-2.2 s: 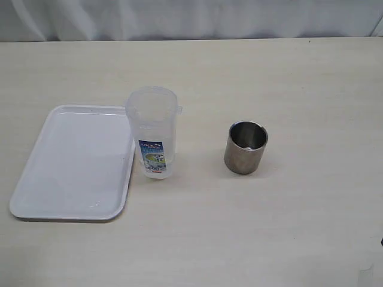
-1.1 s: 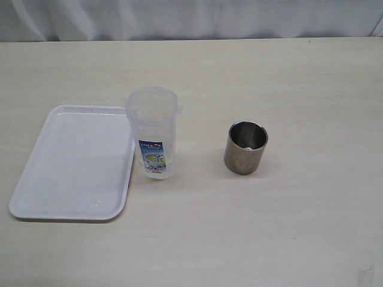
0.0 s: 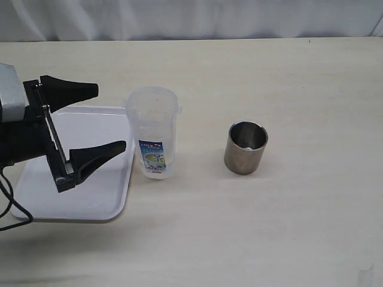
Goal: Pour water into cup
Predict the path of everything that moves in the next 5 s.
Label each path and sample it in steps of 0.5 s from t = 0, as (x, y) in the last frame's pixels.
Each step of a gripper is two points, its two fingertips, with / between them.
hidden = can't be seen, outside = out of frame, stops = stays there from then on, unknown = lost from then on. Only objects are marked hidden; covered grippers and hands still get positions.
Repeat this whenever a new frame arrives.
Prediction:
robot's left gripper: (100, 91)/(125, 144) (109, 100)/(131, 152) (132, 112)/(148, 157) (153, 109)/(165, 157) (161, 112)/(174, 159) (162, 106)/(179, 151) (165, 109)/(181, 154) (171, 107)/(189, 151) (173, 111)/(186, 143) (171, 109)/(186, 140) (171, 109)/(186, 140)
robot's right gripper: outside outside outside outside outside outside outside outside outside outside (313, 104)/(376, 76)

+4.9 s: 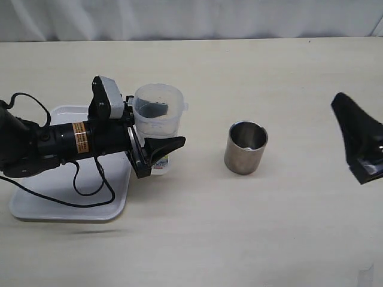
clear plastic bottle with label: (159, 129) (159, 129) (159, 129) (158, 128) (158, 127) (157, 125) (157, 125) (157, 125) (155, 116) (159, 92) (168, 61)
stainless steel cup: (246, 148) (246, 148) (246, 148) (246, 148) (246, 148) (246, 148) (246, 148) (246, 148) (240, 135) (225, 123) (208, 118)
robot's left gripper: (171, 109)/(186, 140) (171, 109)/(186, 140) (171, 109)/(186, 140) (171, 109)/(186, 140) (170, 108)/(185, 138) (168, 106)/(184, 135) (168, 106)/(184, 135) (168, 106)/(184, 135) (166, 103)/(183, 131) (169, 58)/(189, 84) (174, 43)/(196, 68)
robot's right gripper: (334, 97)/outside (253, 134)/(293, 105) (237, 140)/(270, 110) (233, 154)/(264, 125) (228, 155)/(257, 126) (224, 162)/(251, 133) (221, 153)/(248, 125) (221, 155)/(246, 128) (221, 149)/(240, 127) (208, 127)/(223, 106) (188, 130)/(201, 106)

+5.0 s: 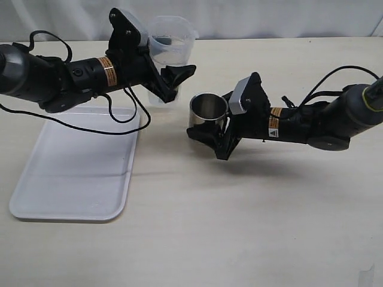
clear plastic bottle with label: (168, 61) (170, 71) (167, 75) (167, 77) (171, 80) (168, 80) (169, 79) (173, 77) (176, 75) (177, 71) (177, 68)
stainless steel cup: (208, 118) (208, 118) (206, 117) (204, 118) (204, 121) (207, 121) (205, 123) stops
robot's left gripper: (174, 43)/(196, 68) (179, 53)/(197, 84) (177, 57)/(192, 89) (175, 56)/(189, 90) (187, 60)/(196, 96) (181, 59)/(191, 94) (178, 54)/(188, 90) (178, 50)/(186, 87) (193, 53)/(193, 91) (195, 53)/(190, 89) (196, 45)/(189, 80)
robot's right gripper: (188, 130)/(201, 106) (187, 130)/(201, 107) (186, 129)/(199, 106) (185, 130)/(198, 106) (183, 133)/(195, 108) (190, 132)/(203, 110) (187, 135)/(198, 113) (186, 138)/(196, 114) stops

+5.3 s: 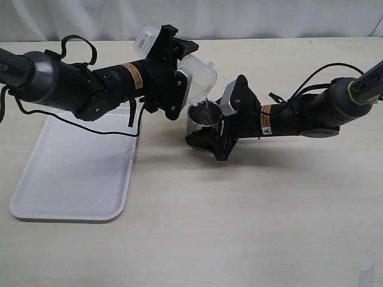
clear plastic bottle with label: (177, 66) (180, 61) (182, 56) (182, 58) (183, 59) (141, 53) (72, 42) (12, 35) (7, 47) (8, 51) (9, 51)
robot's left gripper: (198, 45)/(188, 78) (202, 41)/(189, 72) (206, 40)/(192, 70) (207, 41)/(192, 69) (206, 40)/(192, 69) (169, 17)/(182, 55) (72, 7)/(106, 20) outside/(19, 11) outside/(26, 38) outside/(26, 37) outside/(31, 38)

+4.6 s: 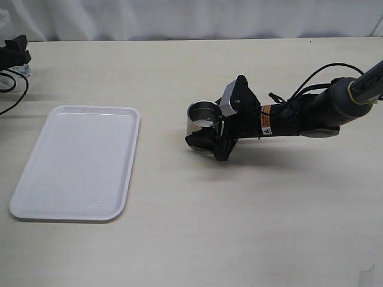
robot's left gripper: outside/(26, 37) outside/(31, 39) outside/(34, 44) outside/(34, 55) outside/(18, 43) outside outside outside stops

